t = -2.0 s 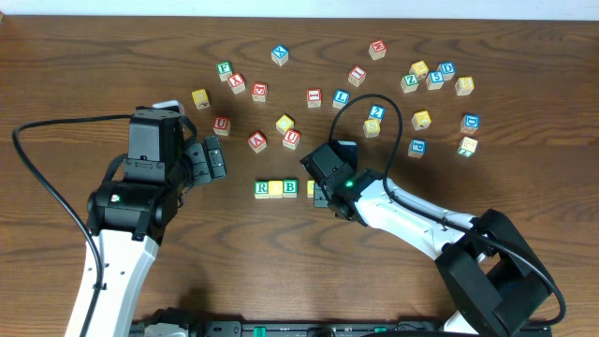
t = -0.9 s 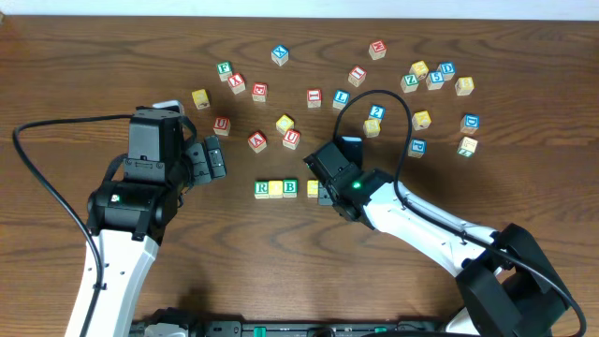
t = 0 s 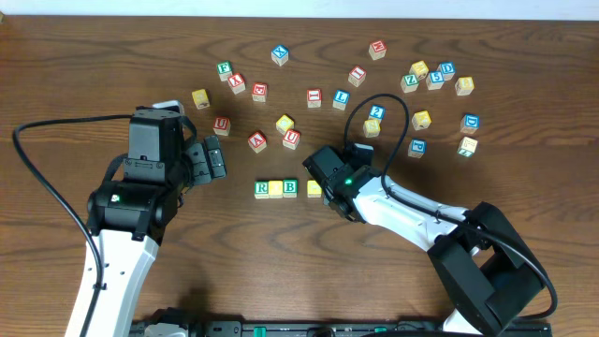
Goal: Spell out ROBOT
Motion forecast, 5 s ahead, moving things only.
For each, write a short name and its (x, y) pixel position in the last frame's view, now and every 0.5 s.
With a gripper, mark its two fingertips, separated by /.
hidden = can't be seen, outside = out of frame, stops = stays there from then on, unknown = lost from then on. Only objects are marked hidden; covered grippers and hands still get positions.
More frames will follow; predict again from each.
robot's right gripper: (352, 189)/(352, 189) (341, 184)/(341, 184) (338, 184)/(338, 184) (340, 172)/(340, 172) (334, 172)/(334, 172) (331, 172)/(331, 172) (328, 173)/(328, 173) (328, 174)/(328, 174) (330, 174)/(330, 174) (330, 175)/(330, 175) (351, 182)/(351, 182)

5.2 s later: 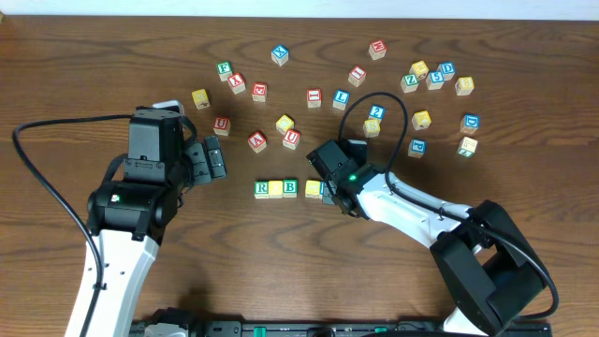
yellow O block: (312, 189) (312, 189) (311, 189) (309, 189) (305, 188) (298, 189) stops
blue T block: (327, 189) hidden hidden hidden hidden hidden (312, 188) stops
robot's right gripper: (347, 187)/(347, 187) (338, 185)/(338, 185) (337, 187)/(337, 187) (338, 192)/(338, 192) (331, 184)/(331, 184) (322, 184)/(322, 184) (350, 186)/(350, 186) (369, 165)/(373, 165) (361, 158)/(361, 158) (319, 170)/(319, 170) (303, 165)/(303, 165)

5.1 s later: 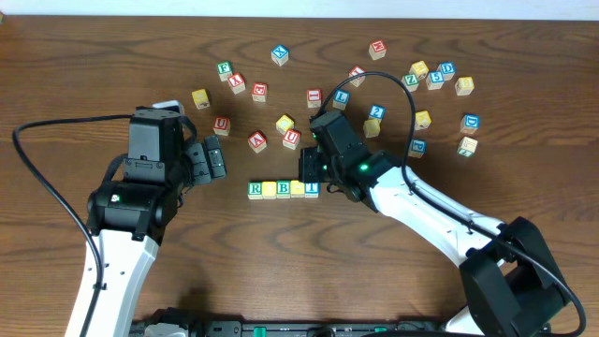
robot's right gripper: (304, 161)/(304, 161) (305, 157)/(305, 157) (295, 165)/(295, 165) (297, 174)/(297, 174) (298, 178)/(298, 178) (296, 179)/(296, 179) (309, 169)/(309, 169) (331, 177)/(331, 177) (325, 181)/(325, 181) (321, 183)/(321, 183) (317, 185)/(317, 185)

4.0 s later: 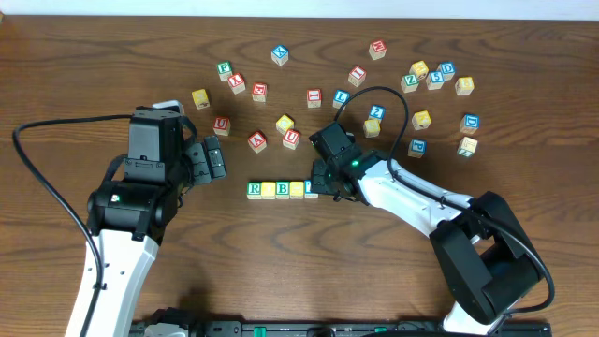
robot's left gripper: (164, 155)/(215, 147) (164, 155)/(215, 147) (164, 155)/(215, 147) (164, 155)/(215, 147) (164, 154)/(214, 146) (189, 169)/(195, 168) (212, 189)/(215, 189) (219, 210)/(220, 209) (223, 189)/(225, 189) (235, 186)/(236, 187) (236, 194)/(237, 194)
robot's right gripper: (325, 181)/(325, 181) (321, 183)/(321, 183) (317, 185)/(317, 185) (361, 166)/(361, 166) (364, 156)/(415, 158) (366, 159)/(417, 160) (366, 158)/(417, 159) (363, 153)/(414, 154) stops

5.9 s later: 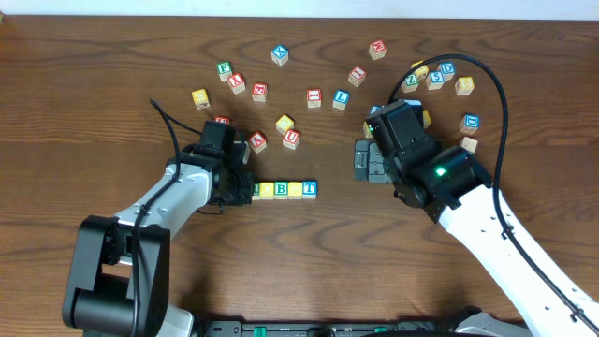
robot's left gripper: (243, 194)/(244, 194) (249, 195)/(251, 195) (250, 195)/(252, 195) (243, 193)/(244, 194) (222, 167)/(245, 170) (200, 151)/(248, 157) (202, 152)/(249, 158) (163, 185)/(219, 191) (163, 183)/(215, 190) (178, 191)/(225, 194) (178, 191)/(224, 194)
robot's right gripper: (363, 153)/(414, 154) (363, 153)/(414, 154) (363, 153)/(414, 154) (363, 153)/(414, 154) (372, 156)/(423, 157) stops

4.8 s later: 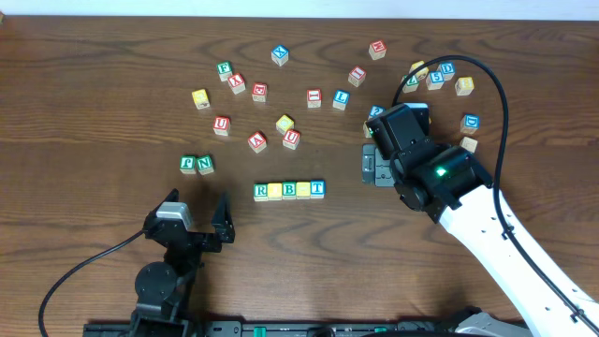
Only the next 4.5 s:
robot's right gripper: (375, 156)/(426, 157) (375, 157)/(426, 157) (369, 141)/(421, 141) (378, 176)/(428, 157) (421, 193)/(472, 185) (434, 192)/(487, 188) stops

